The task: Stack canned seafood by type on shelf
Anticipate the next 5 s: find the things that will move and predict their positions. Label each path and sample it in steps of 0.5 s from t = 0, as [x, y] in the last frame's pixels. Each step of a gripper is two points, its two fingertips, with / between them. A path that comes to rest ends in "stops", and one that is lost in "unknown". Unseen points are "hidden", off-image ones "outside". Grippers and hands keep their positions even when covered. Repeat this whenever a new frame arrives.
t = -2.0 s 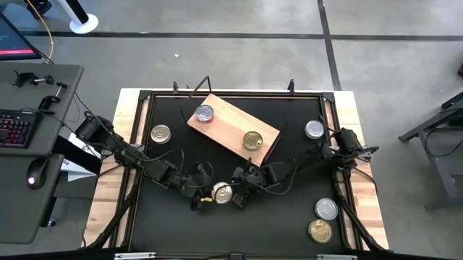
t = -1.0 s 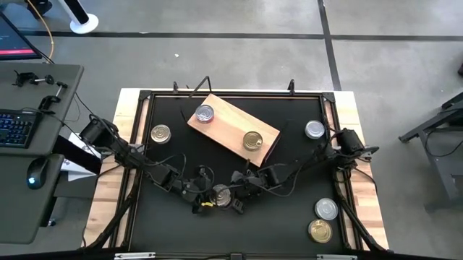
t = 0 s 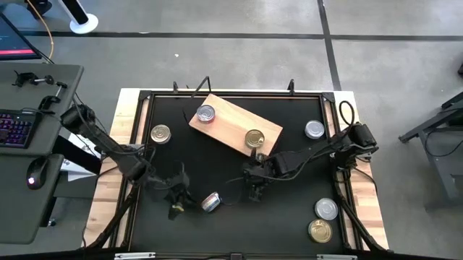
pale gold-lidded can: [211, 202] [213, 201] [218, 198] [225, 194] hidden hidden hidden hidden hidden hidden hidden
left gripper: [184, 210]/[197, 204] [186, 233]/[200, 222] [209, 221]/[215, 201] [237, 210]/[233, 188] [244, 199]/[231, 182] [248, 197]/[229, 186] [246, 202]/[229, 190] [244, 204]/[230, 192] [241, 185]/[229, 172] [234, 141]/[226, 127] [232, 132]/[224, 117]
right gripper: [245, 185]/[243, 172] [256, 187]/[252, 173] [279, 187]/[275, 173] [291, 192]/[285, 178] [291, 193]/[285, 178] [291, 193]/[284, 178] [291, 193]/[284, 178] [291, 193]/[284, 178] [287, 194]/[281, 180] [281, 195]/[274, 183] [278, 196]/[270, 184]

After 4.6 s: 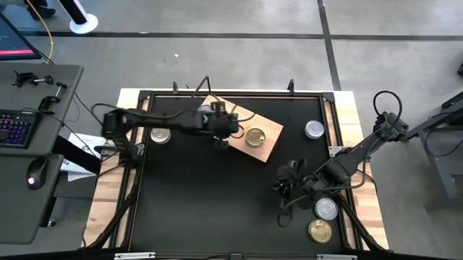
pale gold-lidded can: [161, 134] [161, 134] [161, 134] [161, 134] [161, 134] hidden hidden hidden hidden [207, 181] [211, 185]
left gripper: [233, 132]/[226, 118] [232, 132]/[224, 117] [231, 132]/[222, 116] [231, 131]/[221, 115] [231, 131]/[218, 114] [201, 151]/[191, 135] [188, 149]/[171, 136] [186, 149]/[171, 140] [195, 171]/[189, 156] [203, 193]/[207, 172] [203, 200]/[208, 178]
right gripper: [279, 196]/[273, 184] [278, 196]/[270, 184] [276, 197]/[267, 183] [275, 198]/[264, 183] [275, 198]/[264, 183] [275, 196]/[266, 181] [272, 190]/[264, 176] [271, 190]/[263, 177] [272, 191]/[263, 178] [272, 192]/[263, 180] [253, 197]/[248, 183]

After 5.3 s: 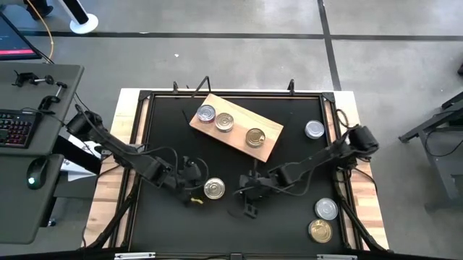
pale gold-lidded can: [214, 188] [214, 188] [213, 188] [212, 189] [211, 190] [208, 190] [208, 186] [208, 181] [210, 175] [210, 171] [211, 170]
left gripper: [203, 203]/[205, 181] [200, 204]/[203, 183] [200, 202]/[203, 186] [201, 202]/[203, 187] [203, 202]/[203, 188] [198, 204]/[201, 186] [198, 180]/[193, 164] [220, 173]/[203, 170] [219, 164]/[202, 165] [219, 171]/[203, 169] [223, 159]/[206, 160]
right gripper: [239, 200]/[237, 186] [227, 195]/[227, 181] [224, 195]/[224, 182] [222, 195]/[222, 182] [221, 195]/[221, 182] [220, 193]/[220, 180] [239, 181]/[239, 166] [261, 185]/[258, 171] [265, 187]/[260, 174] stops

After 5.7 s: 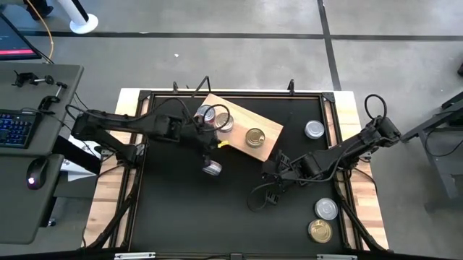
left gripper: [228, 142]/[210, 147] [235, 158]/[212, 157] [233, 167]/[213, 161] [228, 165]/[213, 156] [228, 134]/[214, 125] [230, 127]/[221, 112] [229, 126]/[221, 110] [229, 126]/[221, 110] [229, 126]/[221, 110] [229, 121]/[219, 105] [229, 121]/[219, 105]
right gripper: [265, 186]/[260, 173] [268, 189]/[263, 176] [269, 190]/[263, 176] [271, 192]/[265, 178] [279, 199]/[273, 186] stops

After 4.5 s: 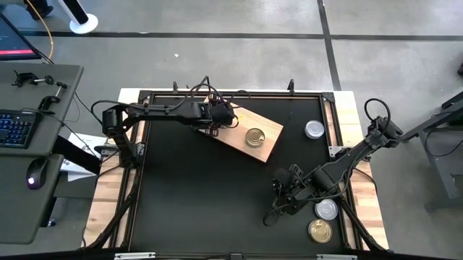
left gripper: [229, 121]/[219, 105] [229, 121]/[219, 105] [229, 123]/[218, 104] [231, 124]/[218, 105] [233, 129]/[216, 112] [229, 149]/[210, 143] [218, 171]/[205, 159] [207, 194]/[200, 174] stops
right gripper: [279, 196]/[273, 183] [279, 196]/[273, 183] [279, 196]/[273, 183] [280, 197]/[273, 183] [283, 195]/[277, 181] [298, 182]/[294, 169] [304, 161]/[302, 145] [309, 140]/[310, 121] [309, 140]/[313, 121] stops

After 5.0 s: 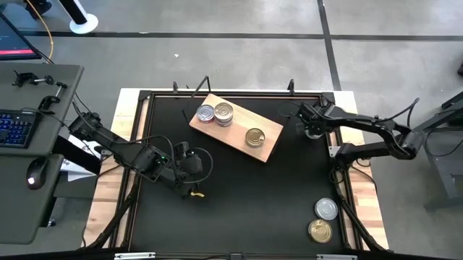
silver can: [314, 130] [313, 139] [309, 148] [308, 150] [307, 153] [296, 179] [272, 191] [241, 187] [223, 185] stops
left gripper: [204, 196]/[199, 176] [204, 195]/[199, 175] [204, 193]/[199, 173] [205, 192]/[200, 172] [206, 192]/[200, 172] [207, 195]/[202, 174] [209, 198]/[205, 177] [210, 201]/[209, 181] [211, 199]/[210, 180] [212, 188]/[206, 173] [208, 178]/[204, 168]
right gripper: [310, 139]/[315, 121] [310, 148]/[314, 131] [308, 157]/[309, 140] [308, 159]/[307, 141] [308, 162]/[305, 145] [298, 187]/[291, 171] [275, 199]/[267, 182] [245, 196]/[238, 178] [227, 194]/[222, 176] [229, 194]/[226, 176] [230, 194]/[228, 176]

